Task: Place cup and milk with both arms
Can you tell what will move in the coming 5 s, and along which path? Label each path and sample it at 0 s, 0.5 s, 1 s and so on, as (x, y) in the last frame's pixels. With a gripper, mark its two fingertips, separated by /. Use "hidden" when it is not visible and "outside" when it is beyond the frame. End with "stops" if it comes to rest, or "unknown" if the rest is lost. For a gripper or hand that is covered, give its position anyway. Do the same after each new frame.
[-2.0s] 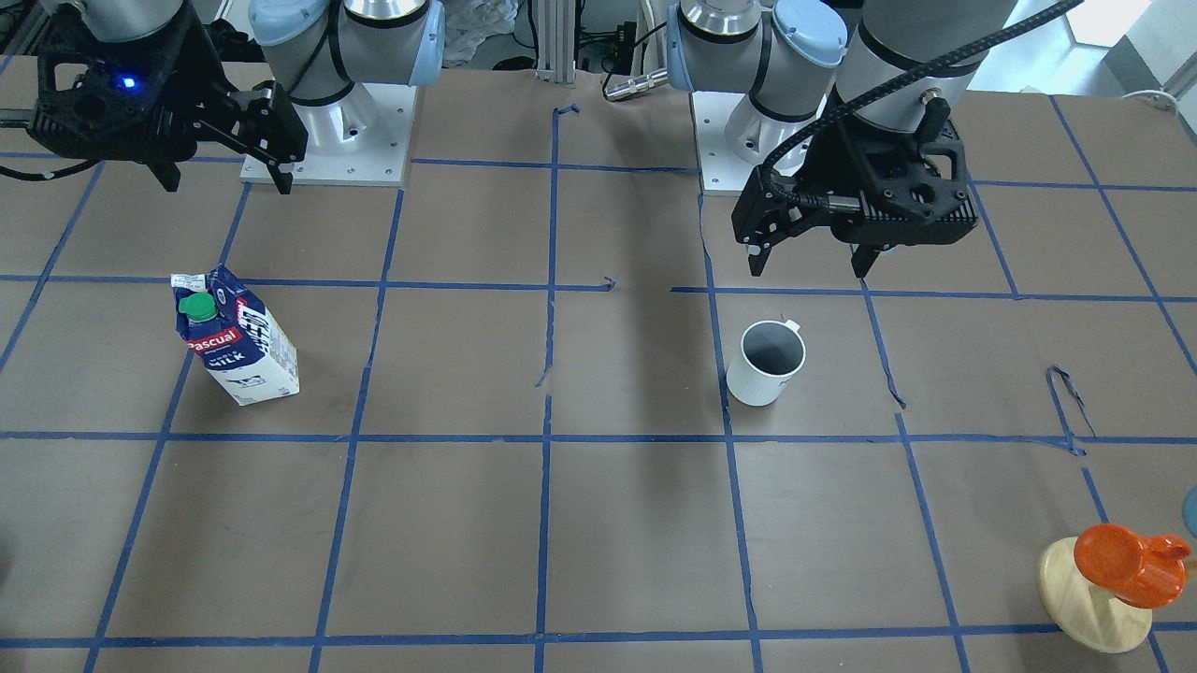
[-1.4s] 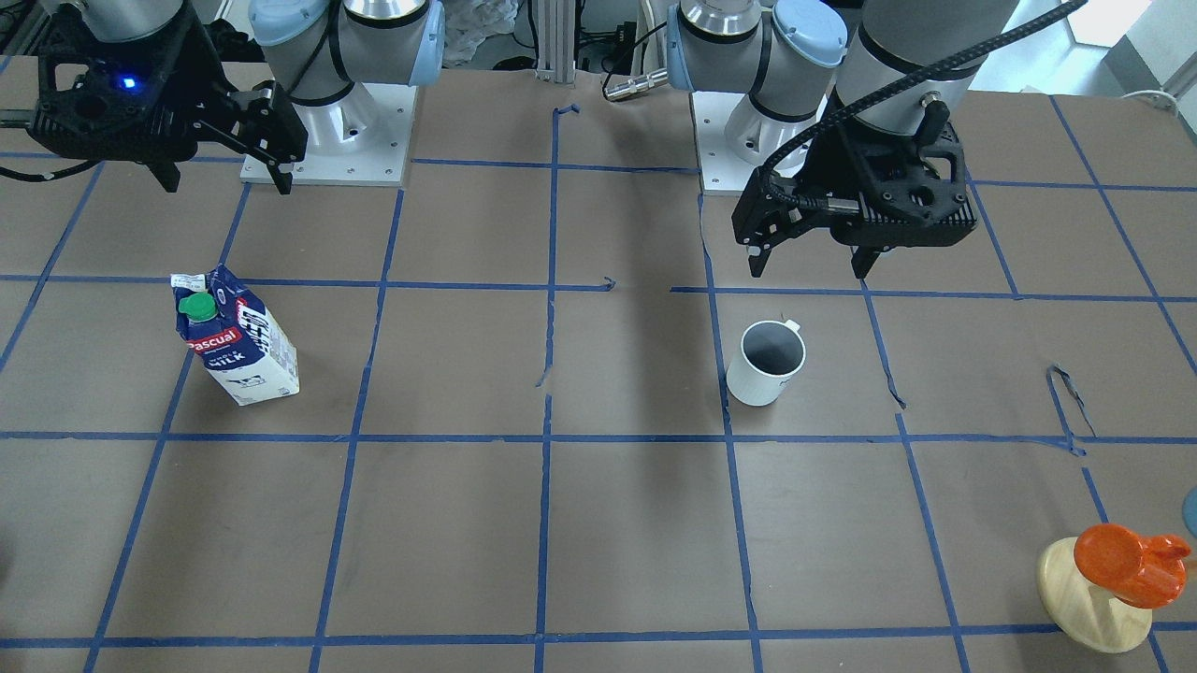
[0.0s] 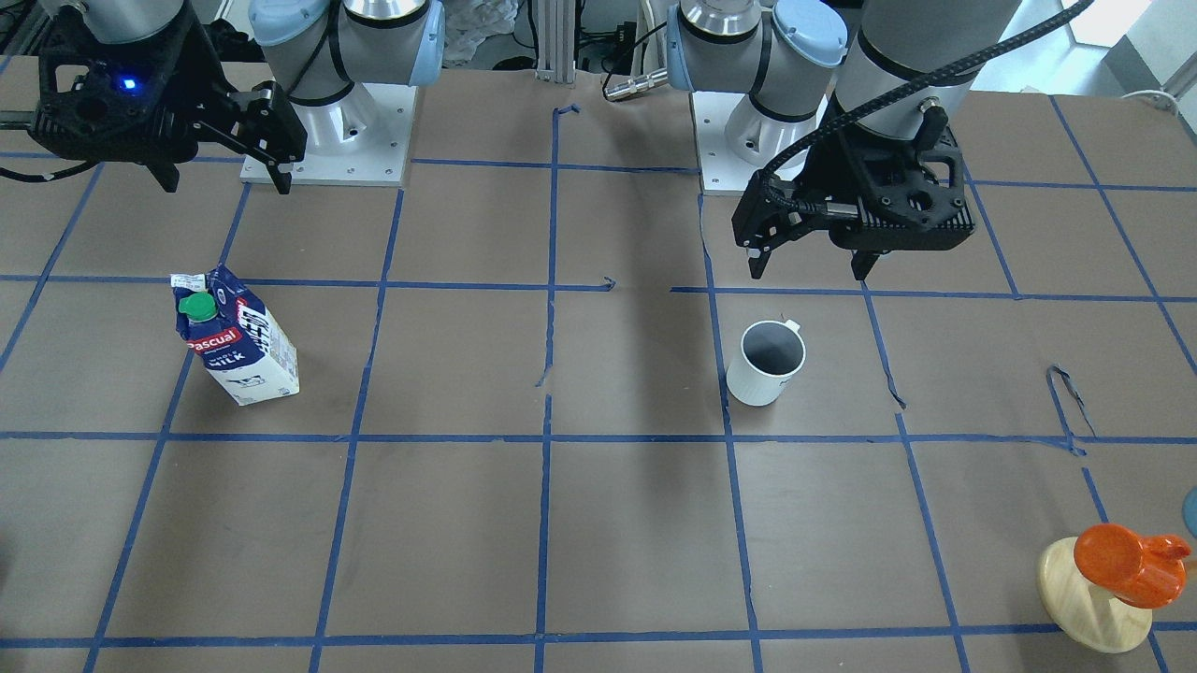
white cup: (765, 363) (765, 363) (765, 363) (765, 363) (765, 363) (765, 363) (765, 363) (765, 363) (737, 364) (689, 367) (639, 359)
robot's left gripper: (852, 272)/(758, 272) (852, 272)/(759, 272) (850, 273)/(757, 273) (846, 279)/(755, 276) (889, 320)/(806, 313) (860, 367)/(792, 360) (837, 356)/(777, 350) (825, 351)/(782, 347) (805, 354)/(802, 354) (767, 371)/(764, 371) (661, 338)/(658, 339)
robot's right gripper: (284, 191)/(182, 188) (284, 191)/(182, 188) (279, 195)/(177, 191) (276, 203)/(175, 200) (241, 218)/(143, 221) (220, 261)/(129, 266) (238, 285)/(155, 289) (258, 295)/(181, 300) (252, 309)/(180, 313) (227, 323)/(194, 325) (204, 324)/(174, 325)

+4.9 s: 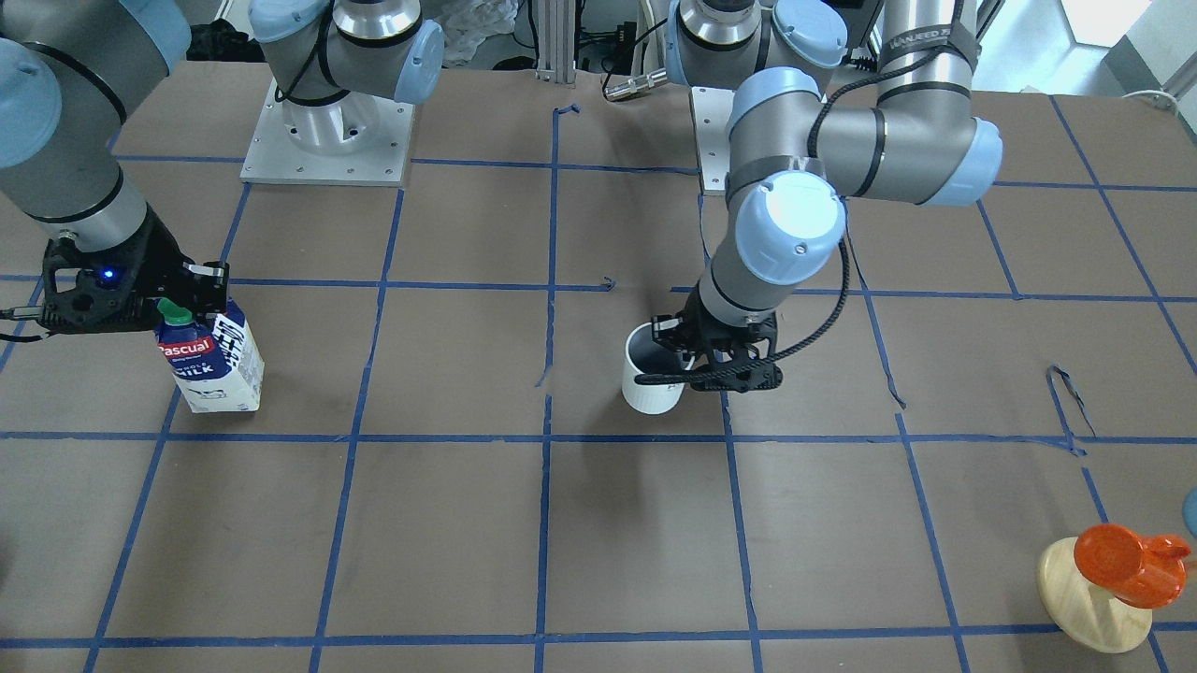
blue and white milk carton: (211, 353) (237, 350) (262, 346) (352, 331) (425, 316) (451, 303) (468, 297) (478, 296) stops
white cup: (655, 368) (599, 335) (544, 301) stops
robot's left gripper: (691, 353)/(688, 353) (603, 299)/(601, 299) (578, 283)/(575, 283) (583, 284)/(562, 285) (651, 301)/(581, 303) (752, 297)/(676, 287) (824, 232)/(739, 223) (859, 236)/(770, 238) (852, 269)/(763, 273) stops
robot's right gripper: (213, 325)/(183, 326) (205, 320)/(175, 320) (260, 319)/(231, 318) (356, 311)/(328, 309) (436, 286)/(409, 287) (458, 277)/(433, 278) (478, 274)/(453, 275) (496, 279)/(448, 280) (495, 281)/(422, 282) (444, 289)/(361, 286) (341, 266)/(249, 266)

